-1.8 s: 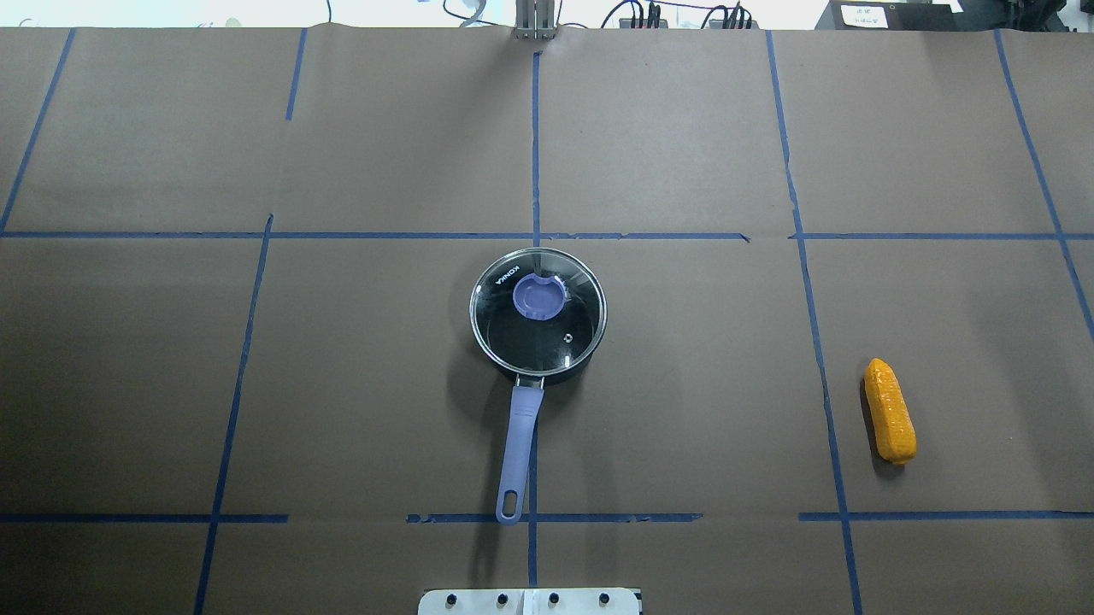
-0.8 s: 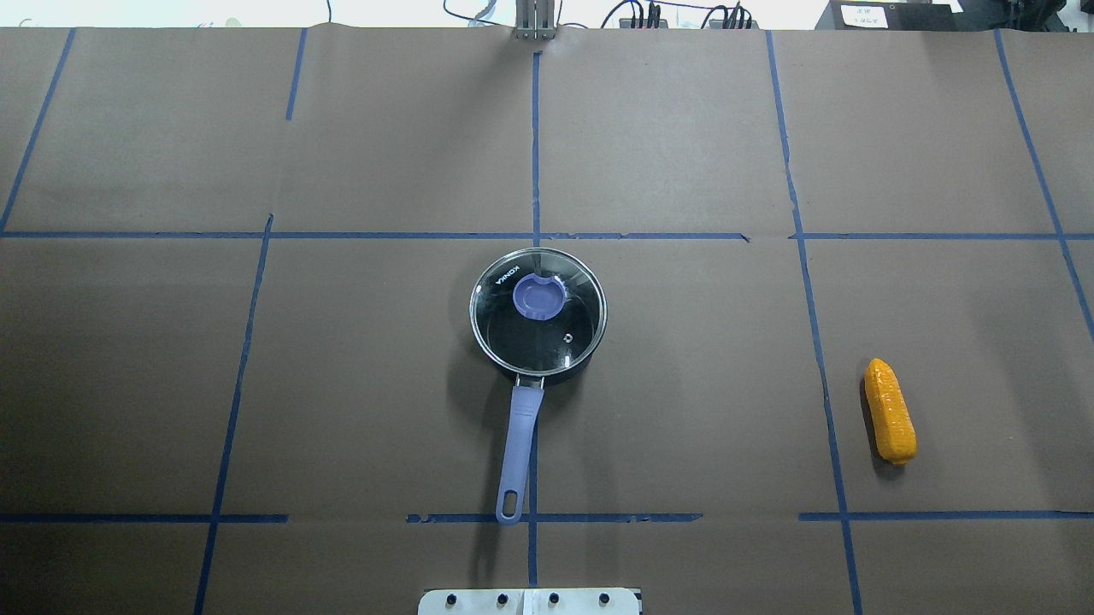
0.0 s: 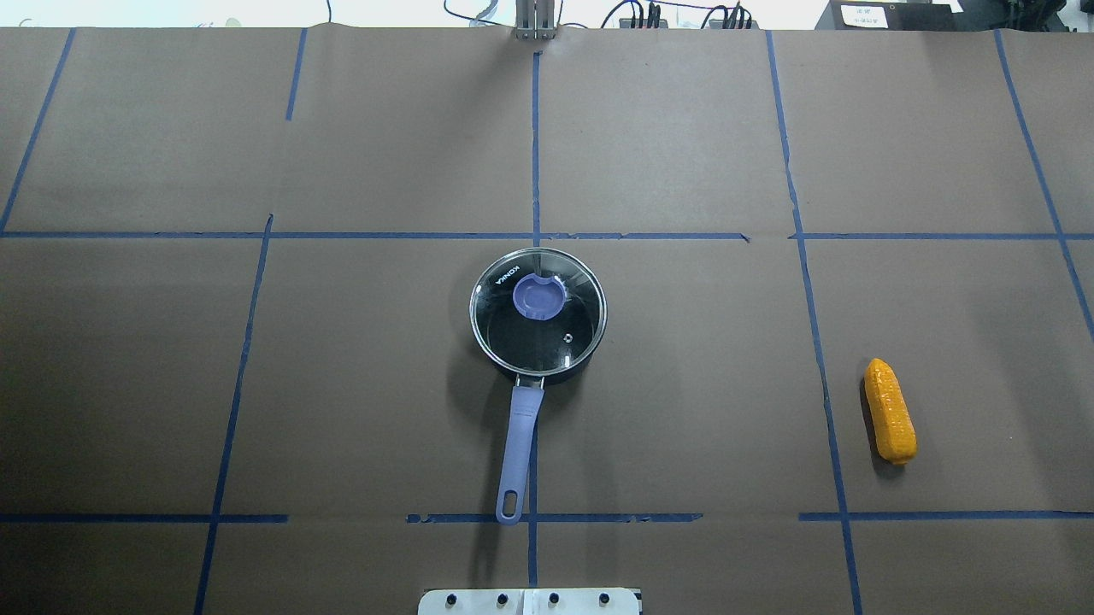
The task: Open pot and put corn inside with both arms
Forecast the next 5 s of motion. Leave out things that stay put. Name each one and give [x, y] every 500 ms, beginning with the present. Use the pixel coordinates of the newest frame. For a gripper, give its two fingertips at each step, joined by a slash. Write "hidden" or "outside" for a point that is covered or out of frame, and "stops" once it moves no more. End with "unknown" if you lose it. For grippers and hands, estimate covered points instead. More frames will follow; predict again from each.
glass lid with blue knob: [538, 311] [538, 311] [538, 311] [538, 311] [538, 311] [538, 311] [538, 311] [538, 311] [538, 311] [521, 305] [468, 299]
robot's left gripper: outside outside outside outside [84, 250]/[155, 256] [358, 293]/[432, 297] [477, 280]/[550, 284] [502, 291]/[573, 297] [505, 287]/[574, 294] [512, 290]/[560, 295] [413, 267]/[465, 274]

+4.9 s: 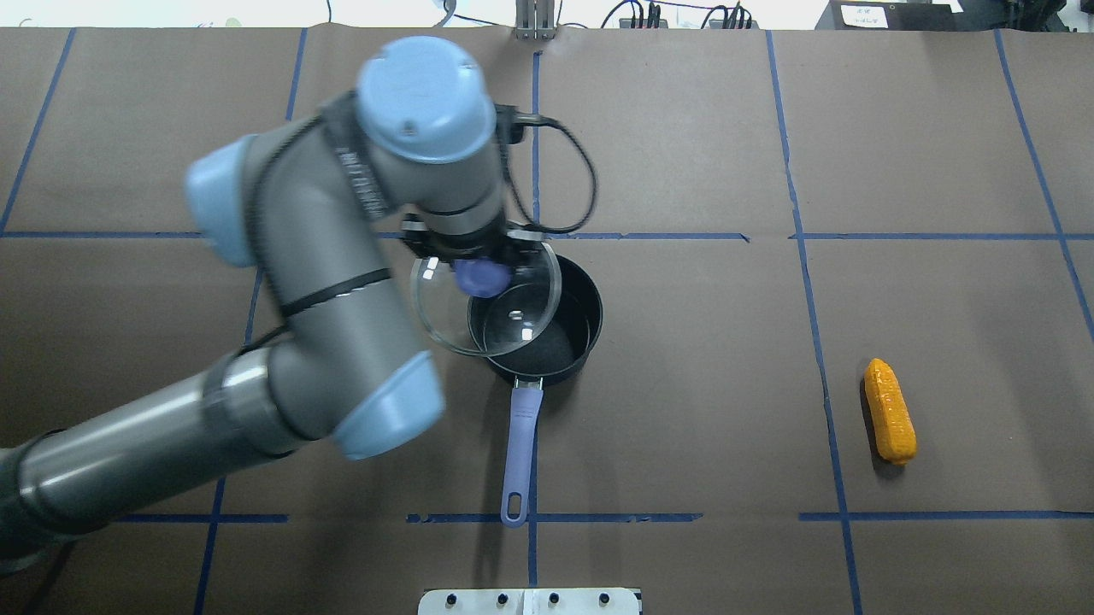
glass lid with blue knob: [485, 292] [418, 318] [350, 344] [298, 364] stops
yellow corn cob: [889, 412] [889, 412] [889, 412] [889, 412] [889, 412] [889, 412] [889, 412] [889, 412] [887, 411] [824, 393] [644, 354]
robot's left gripper: [461, 266]/[513, 271] [291, 292]/[340, 306] [264, 328]/[306, 340] [271, 341]/[317, 353] [223, 301]/[286, 313] [130, 301]/[198, 306] [120, 302]/[188, 305] [119, 301]/[187, 305] [120, 301]/[188, 304] [116, 298]/[185, 302] [106, 300]/[176, 303]
robot's right gripper: outside outside outside outside [1050, 308]/outside [923, 344]/[983, 344] [848, 387]/[909, 387] [849, 406]/[904, 405] [870, 412]/[899, 411] [832, 397]/[857, 397] [633, 354]/[660, 358]

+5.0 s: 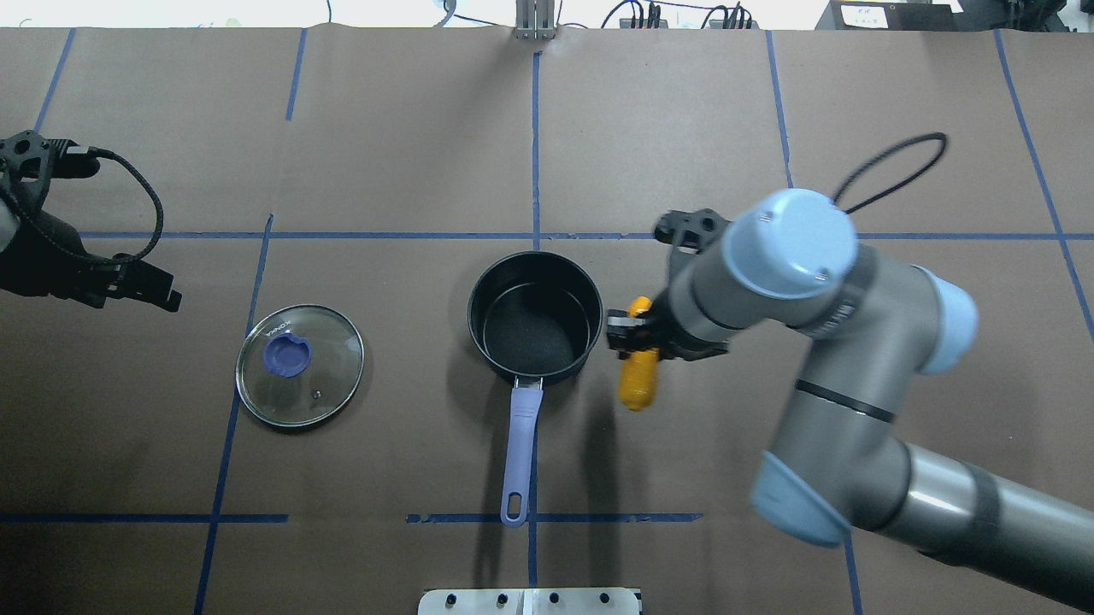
yellow corn cob: [639, 354] [577, 339] [551, 332] stops
robot's left gripper: [106, 300]/[176, 303] [106, 301]/[175, 304] [105, 300]/[175, 303] [101, 303]/[170, 307] [29, 302]/[98, 316] outside outside outside outside stops
robot's right gripper: [630, 354]/[658, 358] [543, 327]/[571, 333] [536, 321]/[565, 328] [531, 309]/[598, 324] [723, 294]/[792, 303] [1033, 290]/outside outside outside stops

